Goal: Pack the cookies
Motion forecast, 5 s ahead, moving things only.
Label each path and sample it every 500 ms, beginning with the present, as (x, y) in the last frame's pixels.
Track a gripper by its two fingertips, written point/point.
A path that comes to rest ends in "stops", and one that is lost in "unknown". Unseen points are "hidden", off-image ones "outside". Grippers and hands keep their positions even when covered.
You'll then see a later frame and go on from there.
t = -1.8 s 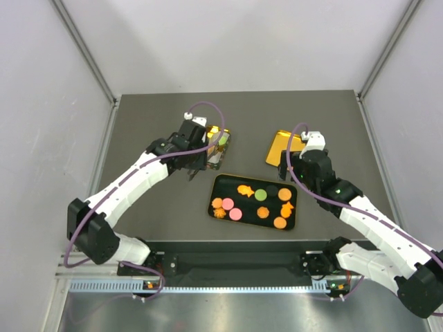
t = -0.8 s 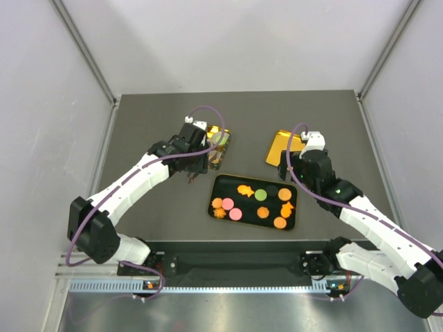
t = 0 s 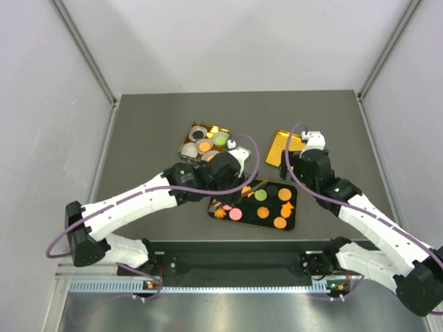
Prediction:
metal tongs: (239, 195) (245, 214) (246, 220) (246, 220) (245, 220) (242, 216) (217, 183) (192, 162) (185, 158) stops
orange swirl cookie: (263, 212) (263, 212) (263, 212) (263, 212) (263, 211) (260, 207) (232, 169) hidden (192, 146) (192, 148) (191, 150)
robot's left gripper: (230, 193)/(240, 199) (236, 214)/(247, 221) (237, 216)/(248, 224) (237, 217)/(248, 225) (237, 219)/(246, 226) (236, 215)/(244, 220) (218, 189)/(226, 192) (183, 160)/(192, 160) (180, 158)/(188, 158) (178, 162)/(186, 162) (178, 163)/(187, 163)

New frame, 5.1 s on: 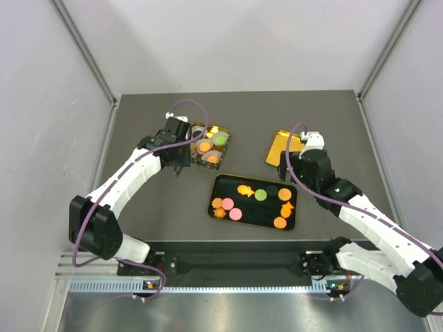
metal tongs: (184, 159) (183, 159) (179, 153) (161, 136) (149, 148) (151, 153) stops
green Santa tin lid with gold inside: (291, 152) (291, 152) (291, 152) (291, 152) (291, 152) (291, 152) (290, 152) (288, 152) (282, 150) (275, 141) (263, 143)
robot's left gripper: (178, 163)/(187, 163) (177, 164)/(187, 164) (176, 164)/(187, 164) (154, 135)/(162, 131) (148, 153)/(160, 146) (144, 158)/(161, 145) (206, 144)/(224, 142) (222, 169)/(238, 170) (234, 158)/(250, 158) (236, 138)/(250, 134) (243, 135)/(253, 133)
robot's right gripper: (280, 167)/(305, 166) (279, 167)/(305, 166) (279, 167)/(304, 166) (278, 167)/(303, 166) (278, 168)/(303, 167) (282, 158)/(307, 160) (298, 149)/(318, 156) (300, 153)/(313, 158) (304, 156)/(304, 156) (297, 146)/(297, 146) (284, 150)/(285, 150)

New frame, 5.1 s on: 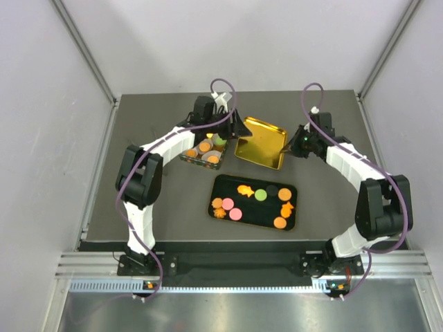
orange swirl cookie: (191, 153) (191, 153) (191, 153) (191, 153) (191, 153) (191, 153) (191, 153) (194, 154) (204, 157) (213, 159) (213, 160)
square cookie tin with paper cups: (205, 146) (205, 146) (205, 146) (205, 146) (205, 146) (205, 146) (205, 146) (208, 146) (217, 148) (225, 148) (226, 148)
green Santa tin lid with gold inside: (261, 143) (252, 146) (247, 142) (241, 146) (239, 144) (240, 141) (246, 124) (244, 109) (232, 122) (229, 129) (225, 134)
robot's left gripper: (244, 136)/(252, 134) (240, 138)/(242, 138) (235, 135)/(237, 134) (229, 139)/(231, 138) (228, 138)/(229, 137) (217, 133)/(230, 126) (174, 115)/(180, 111) (173, 141)/(175, 140) (193, 156)/(195, 154) (186, 151)/(190, 148) (184, 150)/(197, 139)
robot's right gripper: (282, 150)/(283, 150) (268, 148)/(287, 148) (234, 171)/(252, 154) (236, 169)/(248, 151) (237, 157)/(242, 148) (241, 149)/(242, 148) (242, 136)/(244, 134) (243, 108)/(245, 108) (238, 119)/(238, 120) (235, 127)/(236, 127) (232, 134)/(232, 135)

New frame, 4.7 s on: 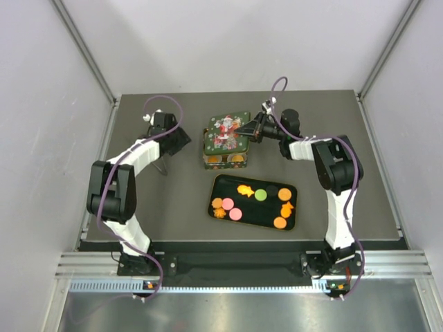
green Santa tin lid with gold inside: (227, 133) (224, 135) (224, 138) (224, 140) (227, 142) stops
robot's left gripper: (181, 148)/(190, 140) (188, 149)/(201, 137) (193, 149)/(205, 138) (198, 154)/(210, 143) (202, 153)/(214, 143) (201, 150)/(214, 141) (202, 145)/(217, 137) (204, 144)/(220, 137) (204, 141)/(221, 135) (202, 145)/(220, 139) (193, 144)/(212, 138)
robot's right gripper: (234, 131)/(234, 132) (230, 133)/(230, 133) (229, 137)/(229, 138) (230, 138)/(230, 139) (239, 140)/(239, 144) (253, 140)/(253, 144) (248, 131)/(255, 138) (240, 137)/(253, 141) (241, 138)/(250, 142) (241, 138)/(251, 142) (240, 138)/(254, 143)

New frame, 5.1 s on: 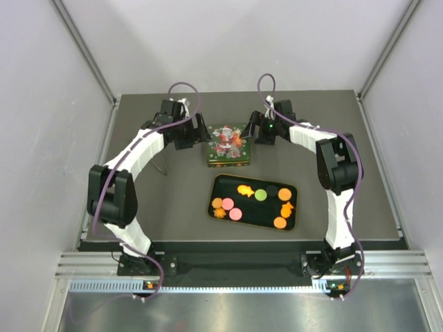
robot's left gripper: (193, 146)/(211, 140) (207, 169)/(224, 166) (214, 170)/(231, 166) (215, 164)/(232, 159) (209, 159)/(225, 153) (207, 156)/(223, 151) (206, 156)/(222, 151) (203, 150)/(220, 145) (202, 140)/(220, 137) stops
robot's right gripper: (241, 137)/(255, 142) (237, 114)/(251, 115) (232, 121)/(245, 122) (231, 128)/(242, 129) (238, 141)/(249, 143) (239, 144)/(249, 148) (239, 146)/(247, 149) (237, 154)/(246, 156) (243, 143)/(256, 148) (237, 120)/(250, 126) (236, 123)/(245, 127)

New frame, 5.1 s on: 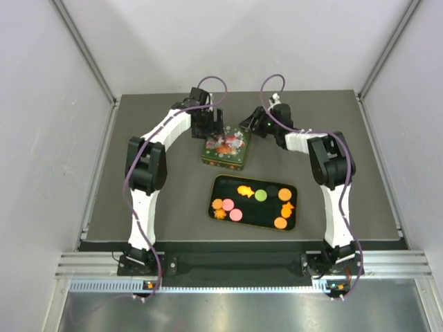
robot's left gripper: (206, 139)/(223, 137) (208, 135)/(225, 133) (208, 134)/(225, 132) (211, 133)/(228, 131) (210, 131)/(228, 129) (212, 132)/(229, 130) (215, 135)/(233, 133) stops
robot's right gripper: (239, 126)/(247, 130) (244, 144)/(254, 151) (245, 147)/(254, 153) (243, 144)/(249, 148) (243, 143)/(249, 147) (245, 144)/(251, 147) (254, 139)/(260, 141) (251, 135)/(253, 135) (250, 141)/(251, 141) (255, 122)/(259, 122) (252, 141)/(255, 141)

